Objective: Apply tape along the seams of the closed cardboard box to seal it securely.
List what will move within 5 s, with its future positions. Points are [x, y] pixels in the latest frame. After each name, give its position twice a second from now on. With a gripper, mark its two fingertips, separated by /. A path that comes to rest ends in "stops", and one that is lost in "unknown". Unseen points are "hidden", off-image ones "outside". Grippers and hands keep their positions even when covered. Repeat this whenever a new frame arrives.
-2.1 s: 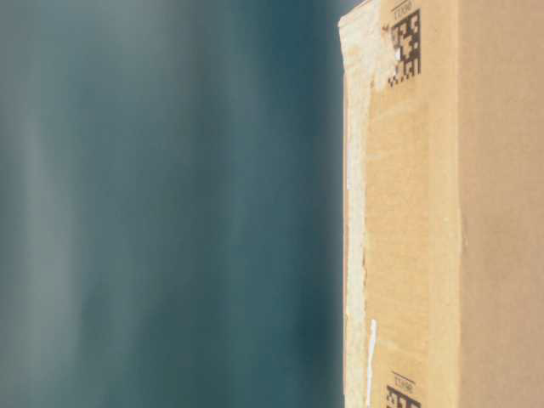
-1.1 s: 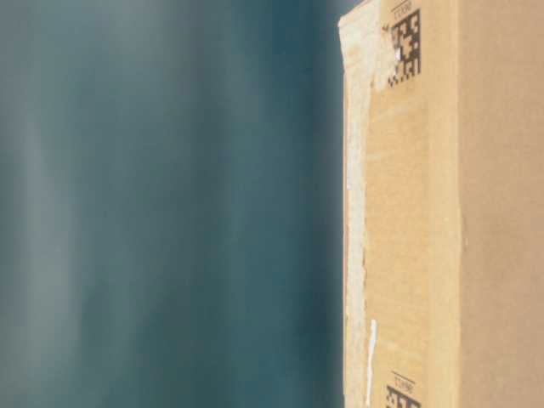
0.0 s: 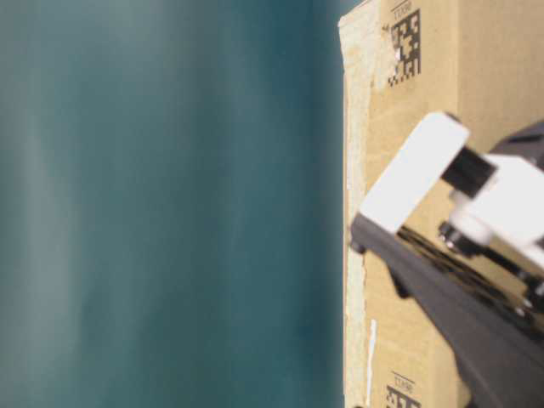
strip of brown tape: hidden hidden hidden [327, 55] [245, 132] [278, 175] [329, 199] [359, 228] [367, 228] stops
left gripper: outside outside outside [254, 103]/[284, 104] [176, 173]/[199, 169] [229, 212]/[244, 215] [306, 248]/[313, 263] [357, 274]/[361, 291] [370, 274]/[374, 292] stops
right gripper: outside outside outside outside outside outside outside outside outside [215, 147]/[228, 143] [284, 211]/[298, 206]

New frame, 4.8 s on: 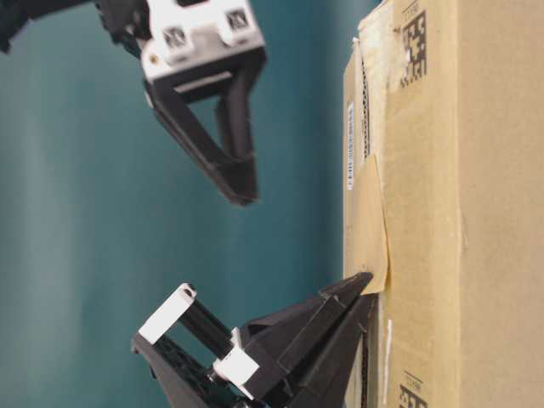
strip of brown tape: [367, 228] [368, 229] [374, 233] [377, 233] [377, 241] [379, 241] [381, 241] [370, 241] [363, 241] [362, 241] [372, 242]
left gripper: [371, 274]/[375, 292] [371, 275]/[375, 292] [371, 275]/[372, 292] [369, 273]/[371, 292] [332, 245]/[381, 307] [335, 247]/[383, 308] [334, 261]/[385, 311] [248, 279]/[287, 306] [223, 278]/[250, 290] [297, 246]/[313, 254] [356, 250]/[366, 254]
right gripper: [241, 204]/[255, 200] [356, 223]/[368, 217] [370, 226]/[382, 221] [376, 224]/[388, 218] [377, 224]/[390, 218] [380, 219]/[392, 213] [381, 218]/[393, 213] [322, 212]/[335, 206] [288, 216]/[301, 210] [297, 236]/[307, 232] [337, 249]/[348, 244]

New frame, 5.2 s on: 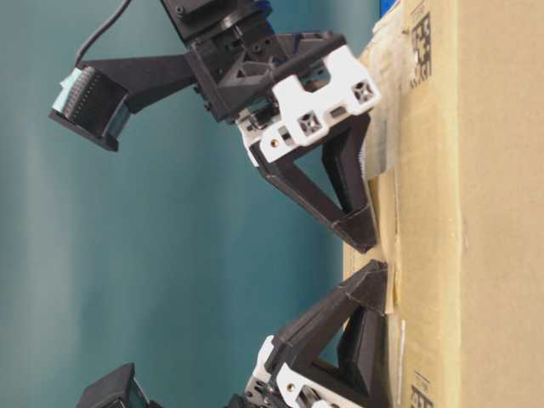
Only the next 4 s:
left gripper: [376, 262]/[385, 265] [377, 264]/[387, 269] [356, 248]/[368, 253] [335, 231]/[348, 237] [349, 238]/[362, 244] [385, 261]/[396, 267] outside outside outside
right gripper: [363, 252]/[375, 246] [379, 243]/[388, 238] [353, 243]/[364, 238] [326, 244]/[339, 238] [341, 245]/[353, 239] [381, 246]/[393, 241] [319, 187]/[331, 182] [232, 114]/[245, 110] [147, 42]/[160, 37]

